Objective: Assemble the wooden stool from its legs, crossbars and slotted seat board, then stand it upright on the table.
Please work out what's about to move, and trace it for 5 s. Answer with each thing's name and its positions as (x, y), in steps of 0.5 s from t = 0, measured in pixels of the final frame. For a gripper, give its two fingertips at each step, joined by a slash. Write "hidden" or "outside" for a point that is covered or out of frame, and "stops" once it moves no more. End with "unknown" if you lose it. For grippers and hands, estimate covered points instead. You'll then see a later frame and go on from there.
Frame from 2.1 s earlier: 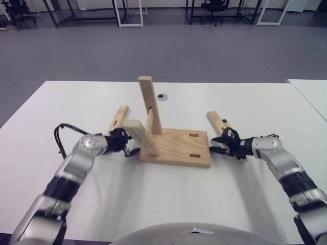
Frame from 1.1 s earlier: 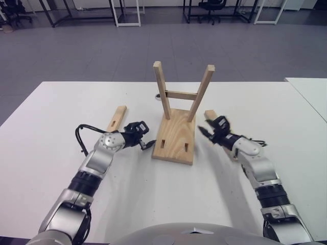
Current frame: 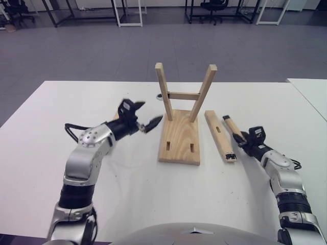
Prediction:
wooden stool leg: (112, 129) (112, 129) (112, 129) (112, 129) (112, 129) (112, 129) (111, 129) (111, 129) (110, 128) (125, 103) (161, 78)
wooden crossbar with black taped ends: (235, 130) (171, 73) (170, 77) (108, 101) (98, 105) (100, 113) (104, 113) (106, 114) (105, 113) (109, 93) (135, 74)
left gripper: (163, 115)/(146, 102) (174, 34)/(157, 43) (165, 50)/(152, 51) (110, 87)/(101, 87) (93, 92)/(84, 93) (97, 100)/(87, 101) (104, 100)/(95, 101) (112, 118)/(100, 116) (114, 133)/(100, 130) (124, 115)/(110, 111) (146, 98)/(131, 89)
right gripper: (232, 134)/(241, 131) (168, 81)/(178, 70) (170, 87)/(178, 77) (184, 113)/(195, 100) (201, 131)/(215, 121) (201, 130)/(214, 120) (200, 128)/(212, 117) (199, 129)/(211, 118) (198, 123)/(211, 114) (188, 81)/(198, 78) (184, 46)/(192, 51)

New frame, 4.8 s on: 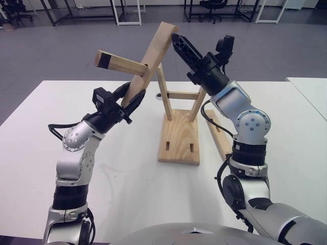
slotted wooden seat board: (179, 137) (179, 137) (179, 137) (182, 137) (187, 138) (190, 139) stops
wooden stool leg: (163, 91) (163, 91) (163, 91) (165, 92) (165, 95) stops
wooden stool leg: (148, 67) (180, 95) (212, 123) (227, 129) (228, 125) (225, 126) (229, 124) stops
wooden crossbar with black taped ends: (121, 63) (155, 90) (189, 118) (202, 124) (200, 126) (198, 132) (200, 131) stops
wooden stool leg with black taped end: (220, 136) (220, 136) (220, 136) (220, 136) (220, 136) (220, 136) (220, 136) (220, 136) (237, 93) (233, 66) (191, 79)
left gripper: (145, 89)/(131, 82) (147, 110)/(132, 100) (149, 132)/(134, 118) (160, 150)/(146, 137) (161, 146)/(146, 135) (158, 138)/(142, 127) (153, 132)/(137, 123) (152, 132)/(135, 122) (155, 76)/(137, 72) (152, 38)/(133, 39) (140, 48)/(122, 51)
right gripper: (173, 34)/(180, 37) (200, 65)/(210, 70) (227, 97)/(239, 104) (240, 104)/(252, 111) (232, 99)/(246, 102) (229, 100)/(242, 102) (258, 91)/(279, 94) (226, 133)/(242, 130) (234, 108)/(251, 104) (248, 84)/(268, 77) (247, 88)/(271, 77)

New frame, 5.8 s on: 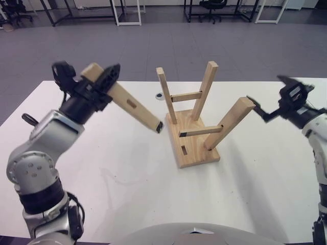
slotted wooden seat board: (191, 138) (176, 136) (173, 135) (172, 134) (174, 133) (180, 132) (185, 131) (183, 133) (172, 140) (171, 151) (162, 175)
wooden stool leg: (166, 95) (161, 91) (159, 90) (158, 90) (162, 89) (167, 88) (169, 88) (169, 90) (171, 91) (179, 101) (193, 129)
wooden stool leg: (204, 91) (199, 93) (197, 93) (196, 92) (200, 92) (205, 90) (206, 90) (206, 92) (209, 101) (211, 124) (204, 178)
wooden crossbar: (185, 96) (180, 95) (178, 95) (177, 94) (180, 94) (185, 93) (187, 93) (187, 94) (189, 100) (194, 116) (194, 154)
wooden stool leg: (228, 124) (203, 127) (197, 127) (196, 127) (200, 126) (208, 124) (213, 122) (210, 124) (188, 137) (166, 153) (117, 177)
wooden crossbar with black taped ends: (200, 131) (175, 128) (169, 127) (168, 127) (174, 125) (182, 124) (187, 123) (185, 125) (164, 132) (151, 139) (130, 153)
wooden stool leg with black taped end: (123, 99) (127, 122) (134, 124) (142, 120) (152, 119) (160, 116) (164, 116) (161, 117) (143, 118) (138, 121) (133, 128)
left gripper: (120, 64)/(104, 69) (117, 95)/(104, 100) (126, 97)/(114, 102) (139, 92)/(127, 96) (153, 92)/(141, 96) (168, 73)/(153, 73) (181, 70)/(166, 64) (175, 76)/(162, 67) (116, 87)/(104, 86) (118, 155)/(106, 148) (103, 152)/(91, 148)
right gripper: (247, 95)/(277, 76) (201, 141)/(218, 122) (200, 124)/(222, 108) (212, 91)/(241, 79) (169, 113)/(187, 87) (170, 114)/(182, 85) (188, 96)/(205, 75) (201, 84)/(225, 70) (192, 111)/(211, 91) (220, 96)/(243, 81) (214, 136)/(231, 118)

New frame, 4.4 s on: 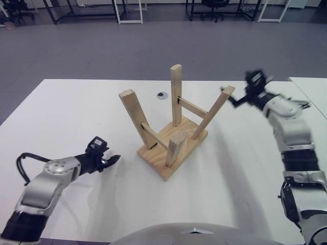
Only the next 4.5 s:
slotted wooden seat board: (173, 146) (164, 170) (168, 159) (170, 153) (174, 150) (177, 153) (180, 157) (183, 160) (183, 149) (188, 107)
wooden stool leg: (176, 95) (190, 124) (195, 116) (197, 111) (205, 109) (203, 117) (198, 128) (194, 137) (195, 138) hidden
wooden stool leg: (213, 113) (205, 167) (206, 154) (206, 146) (218, 134) (216, 127) (209, 122) (204, 117) (205, 117) hidden
wooden crossbar: (194, 108) (194, 146) (196, 136) (197, 130) (207, 123) (205, 124) (200, 126) (196, 129) (198, 129) hidden
wooden stool leg: (175, 148) (127, 172) (130, 153) (134, 144) (147, 123) (150, 119) (150, 121) (151, 121) (152, 119) hidden
wooden crossbar with black taped ends: (155, 136) (134, 150) (140, 134) (143, 128) (154, 113) hidden hidden hidden hidden hidden
wooden stool leg with black taped end: (138, 120) (134, 127) (142, 115) (146, 109) (156, 101) hidden hidden hidden (155, 140) hidden
left gripper: (121, 156)/(109, 148) (106, 152)/(94, 148) (128, 152)/(118, 141) (132, 163)/(124, 151) (133, 158)/(124, 147) (138, 160)/(130, 148) (143, 166)/(137, 151) (147, 170)/(143, 153) (145, 151)/(140, 141) (132, 95)/(128, 94)
right gripper: (221, 88)/(245, 74) (215, 128)/(233, 111) (207, 150)/(222, 131) (206, 163)/(221, 146) (212, 164)/(229, 149) (214, 165)/(227, 147) (215, 166)/(222, 146) (215, 166)/(219, 145) (217, 149)/(226, 138) (236, 97)/(241, 94)

